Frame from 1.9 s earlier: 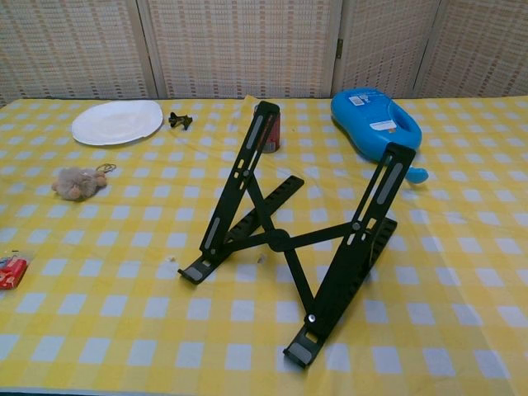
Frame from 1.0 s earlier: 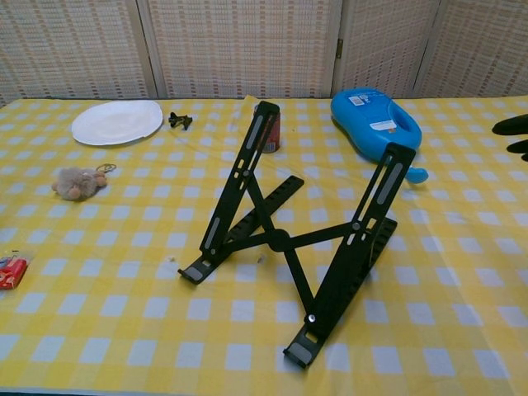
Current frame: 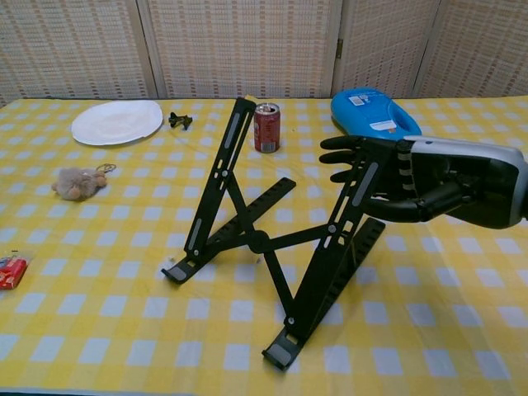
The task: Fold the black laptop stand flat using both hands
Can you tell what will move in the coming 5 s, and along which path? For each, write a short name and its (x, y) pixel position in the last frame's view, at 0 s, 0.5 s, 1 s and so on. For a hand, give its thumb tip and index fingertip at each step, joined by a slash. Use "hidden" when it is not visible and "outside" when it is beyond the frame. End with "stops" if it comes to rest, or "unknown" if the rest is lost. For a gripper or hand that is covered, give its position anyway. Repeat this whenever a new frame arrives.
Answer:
black laptop stand: (275, 236) (264, 239) (254, 245) (254, 245) (254, 245) (245, 244) (217, 233) (206, 230) (203, 234) stops
left robot hand: outside outside (73, 216)/(126, 149) (145, 241)/(186, 192) (171, 236)/(207, 196) (174, 234)/(206, 201) (150, 232)/(180, 202) (132, 234)/(164, 202) (135, 238)/(161, 208) (136, 240)/(163, 211) (132, 237)/(162, 196)
right robot hand: (361, 205)/(321, 144) (382, 215)/(283, 136) (380, 250)/(264, 154) (372, 252)/(262, 158) (364, 252)/(260, 163) (362, 256)/(260, 167) (361, 250)/(264, 163) (322, 228)/(258, 157) (290, 225)/(252, 175) (290, 238)/(252, 201) (288, 254)/(250, 212)

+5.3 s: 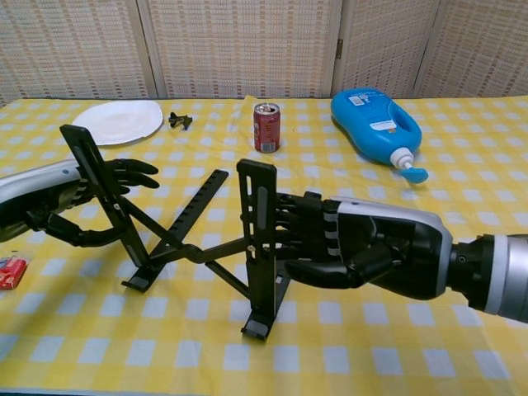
black laptop stand: (202, 236) (208, 229) (226, 226) (232, 245) (232, 245) (232, 245) (233, 246) (243, 251) (252, 255) stops
left robot hand: (125, 230)/(158, 171) (109, 211)/(141, 138) (104, 201)/(139, 126) (119, 189)/(161, 116) (151, 207)/(196, 130) (170, 218)/(211, 138) (168, 225)/(210, 145) (177, 238)/(227, 153) (184, 235)/(235, 150) (183, 222)/(225, 142) (189, 226)/(231, 146)
right robot hand: (285, 267)/(248, 205) (252, 206)/(244, 147) (332, 153)/(327, 105) (381, 145)/(357, 49) (351, 226)/(307, 170) (337, 261)/(296, 222) (337, 261)/(297, 223) (342, 262)/(304, 226) (350, 270)/(309, 229) (347, 282)/(301, 233) (330, 285)/(284, 240)

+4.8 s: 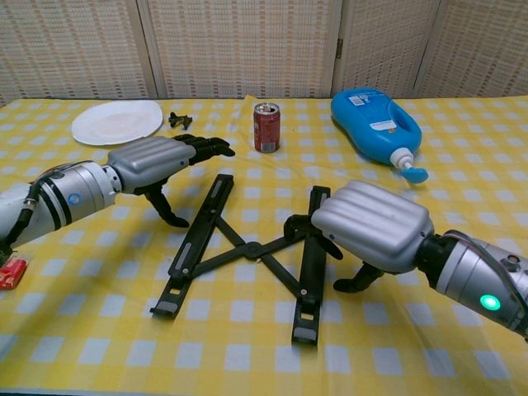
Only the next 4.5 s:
black laptop stand: (252, 255) (252, 255) (248, 257) (245, 263) (244, 266) (243, 266) (243, 266) (246, 262) (253, 253) (254, 256)
left robot hand: (188, 225)/(229, 145) (191, 228)/(232, 148) (196, 233)/(237, 152) (209, 244)/(251, 160) (198, 229)/(236, 141) (162, 208)/(197, 122) (143, 205)/(174, 120) (137, 204)/(167, 121) (132, 200)/(162, 115) (81, 182)/(105, 92)
right robot hand: (334, 286)/(288, 239) (325, 284)/(277, 241) (311, 284)/(263, 242) (288, 287)/(243, 243) (278, 296)/(210, 234) (290, 303)/(199, 246) (285, 302)/(191, 257) (274, 291)/(215, 263) (274, 282)/(219, 254) (348, 225)/(281, 150)

